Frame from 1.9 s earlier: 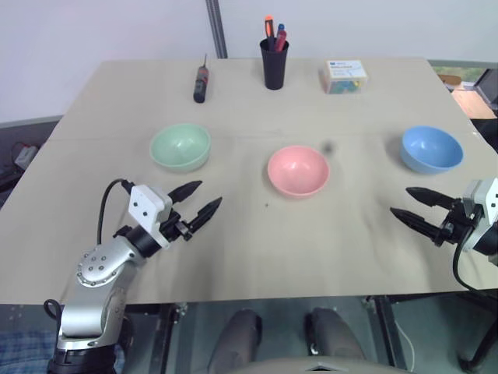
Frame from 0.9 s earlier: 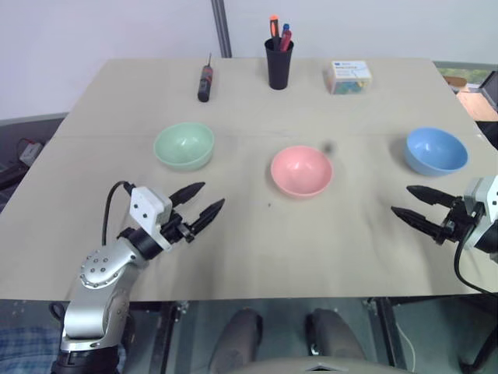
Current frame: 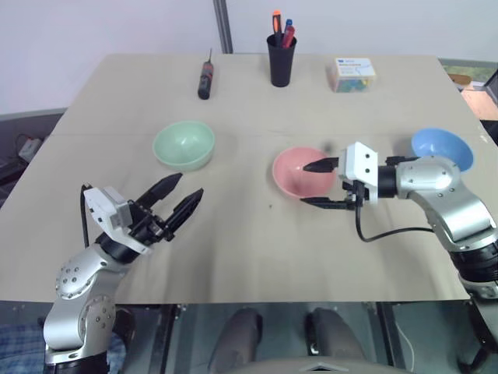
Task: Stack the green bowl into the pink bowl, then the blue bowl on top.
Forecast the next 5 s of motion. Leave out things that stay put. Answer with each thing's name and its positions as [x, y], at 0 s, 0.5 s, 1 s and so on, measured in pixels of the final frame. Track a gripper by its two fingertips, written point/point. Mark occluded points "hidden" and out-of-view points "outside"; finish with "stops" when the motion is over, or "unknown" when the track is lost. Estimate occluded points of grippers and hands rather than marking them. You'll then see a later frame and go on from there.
pink bowl: [303, 172] [303, 172] [310, 181] [308, 194] [307, 206] stops
left gripper: [183, 173]/[204, 189] [181, 175]/[203, 190] [183, 178]/[206, 193] [188, 176]/[209, 192] [191, 171]/[212, 187] [193, 163]/[213, 179] [195, 155]/[214, 170] [197, 152]/[215, 166] [198, 154]/[218, 168] [200, 160]/[221, 174] [199, 160]/[218, 173]
right gripper: [303, 168]/[300, 199] [296, 189]/[296, 213] [309, 200]/[305, 213] [303, 207]/[304, 234] [296, 203]/[300, 245] [328, 166]/[326, 208] [361, 128]/[352, 171] [373, 113]/[361, 156] [374, 114]/[361, 156] [377, 119]/[364, 160] [391, 132]/[378, 171]

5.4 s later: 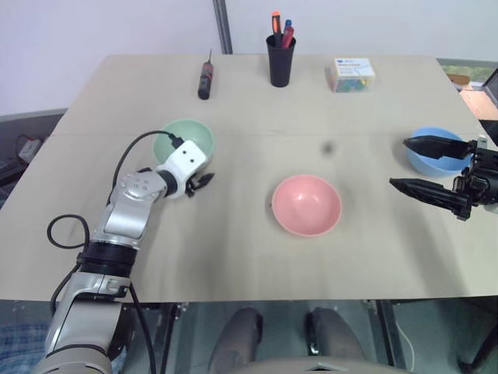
green bowl: [184, 145] [214, 138] [258, 136] [298, 165] [303, 193] [309, 202] [308, 201] [308, 201] [304, 200] stops
blue bowl: [439, 152] [439, 152] [439, 152] [439, 152] [439, 152] [439, 152] [439, 152] [438, 151] [437, 146] [415, 134] [349, 135]
left gripper: [198, 160]/[215, 173] [229, 157]/[238, 166] [266, 160]/[273, 169] [296, 196]/[297, 205] [307, 202]/[302, 221] [299, 150]/[302, 178] [261, 137]/[268, 163] [236, 139]/[244, 165] [229, 138]/[237, 165] [226, 140]/[235, 167] [222, 147]/[230, 172]
right gripper: [402, 142]/[389, 180] [404, 141]/[389, 179] [404, 138]/[389, 176] [403, 144]/[388, 181] [403, 148]/[387, 184] [402, 151]/[386, 187] [416, 137]/[393, 166] [426, 143]/[401, 166] [424, 151]/[409, 162] [408, 146]/[391, 155] [352, 152]/[334, 168]

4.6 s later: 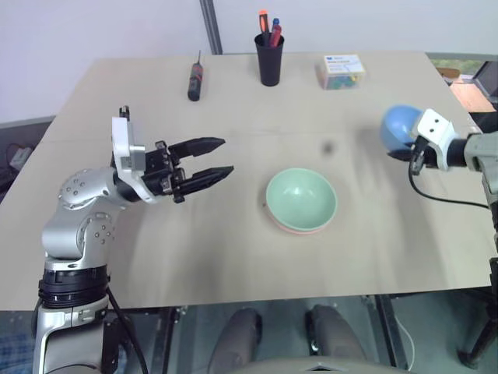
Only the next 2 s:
blue bowl: [409, 131] [334, 136] [313, 168] [308, 196] [308, 196]
left gripper: [226, 141]/[234, 168] [221, 148]/[229, 173] [221, 146]/[230, 171] [219, 146]/[230, 168] [211, 168]/[223, 185]
right gripper: [405, 144]/[387, 153] [339, 153]/[321, 171] [309, 179]/[305, 200] [318, 168]/[317, 203] [407, 170]/[397, 196]

